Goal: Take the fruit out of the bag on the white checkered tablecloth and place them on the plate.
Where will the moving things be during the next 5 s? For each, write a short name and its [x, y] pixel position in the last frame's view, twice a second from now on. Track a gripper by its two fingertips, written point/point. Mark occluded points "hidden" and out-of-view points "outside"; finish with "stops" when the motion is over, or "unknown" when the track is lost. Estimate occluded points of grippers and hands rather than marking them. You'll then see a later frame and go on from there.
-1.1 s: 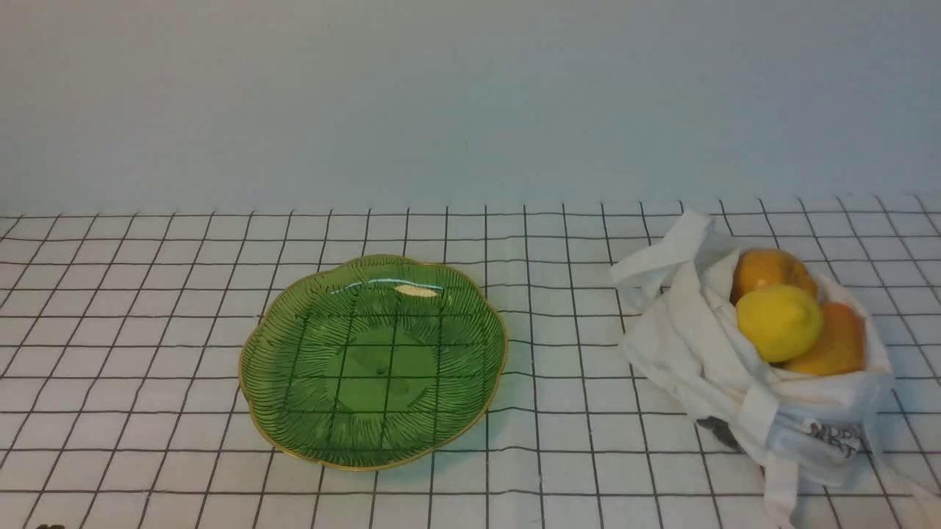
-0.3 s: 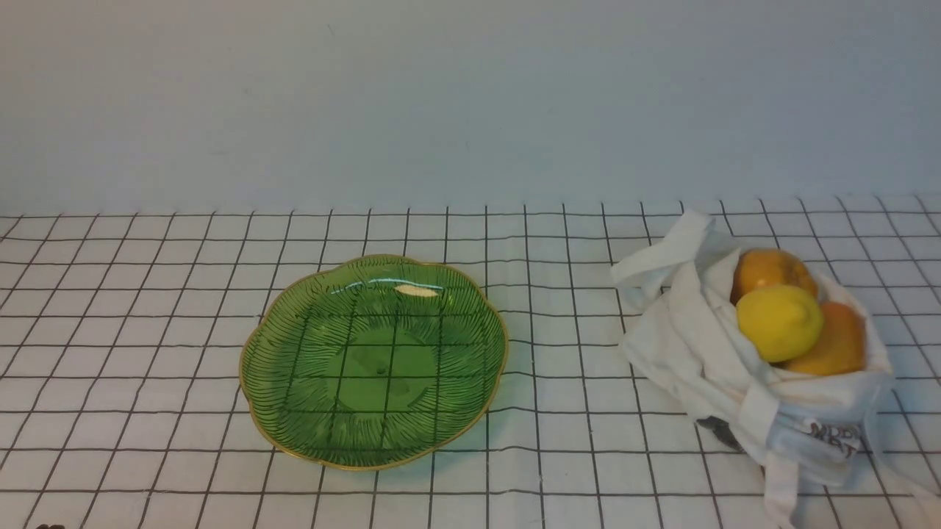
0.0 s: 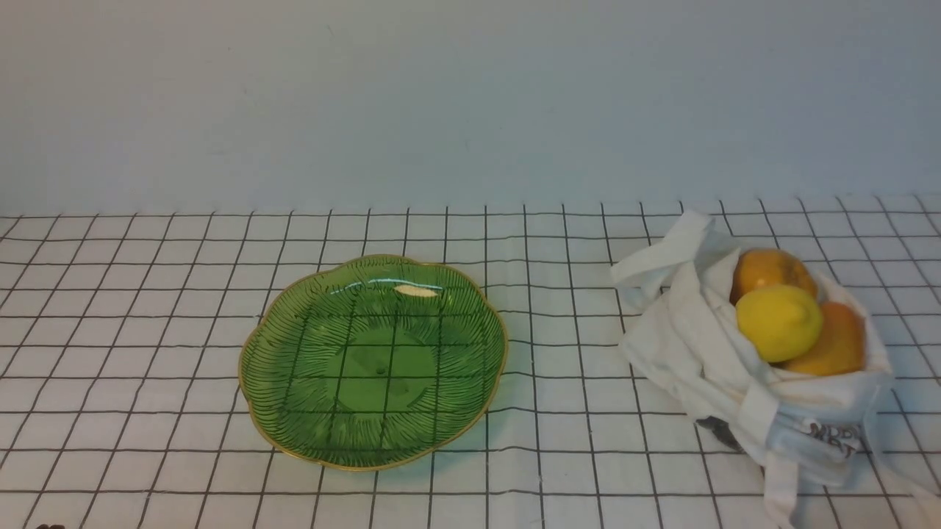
yellow lemon: [779, 323] [779, 323] [779, 323] [779, 323] [779, 323] [781, 320] [786, 247] [460, 295] [423, 375] [392, 346] [391, 337]
robot's right gripper: outside outside outside [929, 297]/[931, 297] [773, 272]/[840, 278] [747, 318]/[808, 325] [759, 246]/[822, 252] [431, 279]/[488, 262] [381, 346]/[443, 321] [517, 202]/[551, 192] outside

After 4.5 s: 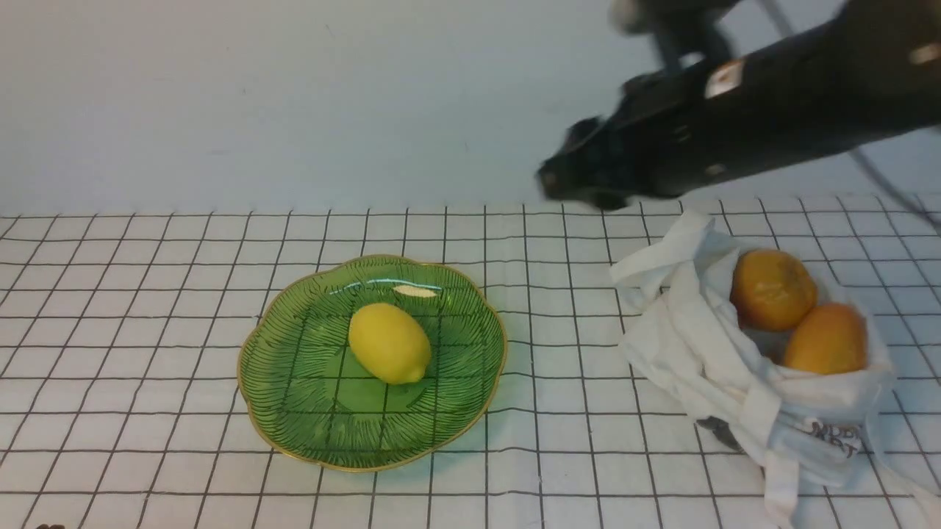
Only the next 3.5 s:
robot's right gripper: [548, 186]/[575, 178] outside outside outside outside outside stops

